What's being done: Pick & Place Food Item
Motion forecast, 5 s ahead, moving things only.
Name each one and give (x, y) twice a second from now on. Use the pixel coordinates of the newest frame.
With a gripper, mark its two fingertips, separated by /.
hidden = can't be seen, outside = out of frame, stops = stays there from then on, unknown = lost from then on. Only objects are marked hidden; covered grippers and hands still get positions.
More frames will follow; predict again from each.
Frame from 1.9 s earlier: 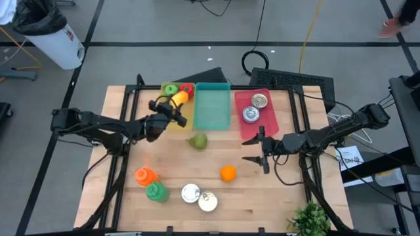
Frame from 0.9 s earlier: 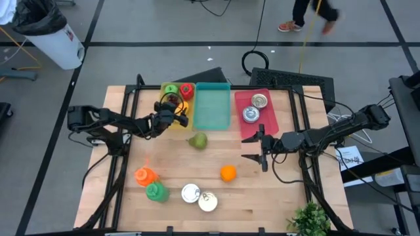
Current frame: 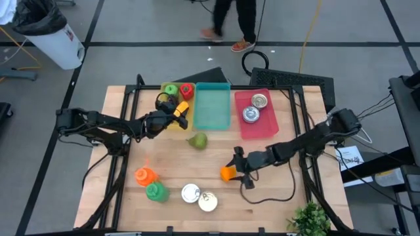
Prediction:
orange fruit: (228, 173) (227, 172) (234, 165) (235, 153) (233, 148) (235, 149) (235, 152) (235, 154) (235, 156) (232, 150) (224, 139)
robot's left gripper: (180, 101)/(190, 108) (182, 103)/(191, 110) (184, 104)/(192, 111) (199, 120)/(202, 130) (216, 129)/(218, 139) (230, 144)/(229, 154) (231, 147)/(229, 160) (235, 153)/(233, 167) (238, 152)/(237, 166) (237, 146)/(237, 159) (227, 130)/(227, 143)
robot's right gripper: (228, 179)/(225, 168) (227, 178)/(224, 165) (232, 175)/(230, 163) (232, 158)/(233, 145) (228, 156)/(230, 145) (231, 158)/(235, 147) (231, 158)/(235, 148) (229, 163)/(231, 151) (230, 164)/(232, 152) (230, 164)/(233, 153) (240, 150)/(249, 137)

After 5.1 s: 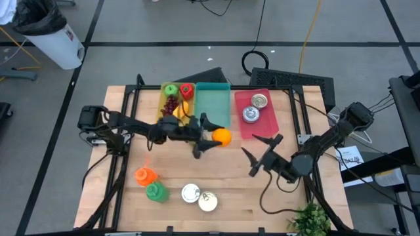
orange fruit: (222, 137) (217, 132) (206, 128) (188, 123) (169, 119) (165, 119) (166, 120) (172, 120) stops
robot's left gripper: (223, 131)/(221, 143) (215, 132)/(210, 144) (205, 110)/(209, 119) (160, 106)/(170, 111) (162, 112)/(172, 116) (160, 113)/(173, 118) (163, 111)/(174, 116) (159, 113)/(172, 119) (163, 105)/(175, 112) (177, 103)/(186, 115) (176, 106)/(185, 118)
robot's right gripper: (242, 146)/(251, 135) (232, 151)/(238, 137) (231, 150)/(236, 137) (230, 148)/(236, 135) (230, 147)/(236, 135) (230, 147)/(236, 135) (230, 147)/(236, 135) (230, 147)/(236, 135) (229, 150)/(233, 137) (214, 157)/(217, 144) (199, 150)/(201, 135)

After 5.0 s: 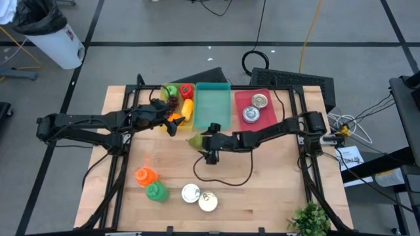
green pear: (198, 141) (195, 142) (194, 144) (194, 147) (216, 149) (226, 147) (232, 145) stops
robot's left gripper: (176, 106)/(185, 118) (177, 105)/(186, 117) (176, 105)/(186, 117) (177, 106)/(186, 117) (177, 108)/(186, 119) (202, 122)/(205, 136) (221, 138)/(219, 154) (222, 139)/(221, 150) (221, 141)/(220, 149) (221, 142)/(220, 147) (220, 144)/(220, 146)
robot's right gripper: (199, 150)/(201, 135) (196, 149)/(198, 134) (200, 153)/(200, 141) (202, 156)/(202, 144) (218, 155)/(218, 142) (235, 151)/(237, 138) stops

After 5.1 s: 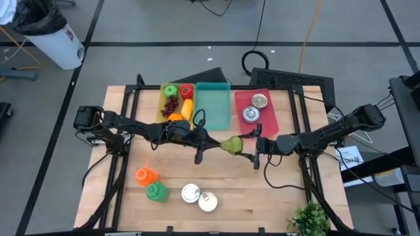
green pear: (232, 145) (233, 142) (203, 114) (182, 109) (184, 117) stops
robot's left gripper: (220, 144)/(220, 146) (220, 140)/(220, 140) (194, 117)/(194, 117) (180, 114)/(180, 114) (179, 122)/(179, 122) (180, 116)/(181, 116) (182, 122)/(184, 125) (177, 109)/(184, 114) (184, 109)/(191, 116) (187, 109)/(193, 116) (192, 119)/(198, 127)
robot's right gripper: (235, 151)/(237, 138) (235, 150)/(237, 135) (235, 151)/(237, 136) (235, 151)/(237, 136) (235, 151)/(237, 136) (235, 151)/(237, 136) (235, 151)/(237, 136) (235, 151)/(237, 136) (234, 159)/(234, 143) (213, 190)/(211, 175) (213, 189)/(213, 175)

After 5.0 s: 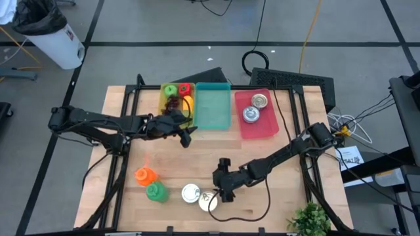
blue-labelled can with pale gold lid: (208, 201) (208, 199) (209, 195) (207, 178) (207, 172) (207, 172) (206, 171) (205, 170) stops
robot's right gripper: (213, 189)/(213, 175) (212, 196)/(211, 181) (213, 182)/(214, 168) (215, 174)/(217, 160) (216, 172)/(218, 158) (209, 191)/(208, 175) (209, 186)/(208, 171) (213, 178)/(213, 165) (214, 171)/(216, 157) (208, 178)/(211, 164) (205, 180)/(208, 167)

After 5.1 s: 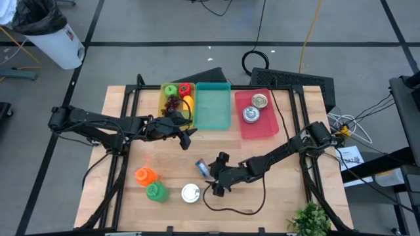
blue-labelled can with pale gold lid: (203, 168) (201, 163) (199, 161) (198, 159) (199, 160) (202, 160) (211, 149) (244, 112) (262, 95) stops
robot's right gripper: (205, 180)/(208, 166) (206, 172)/(210, 159) (208, 164)/(213, 151) (204, 166)/(209, 153) (197, 169)/(203, 155) (200, 166)/(204, 155) (207, 157)/(210, 149) (245, 113)/(250, 108) (259, 99)/(264, 93) stops

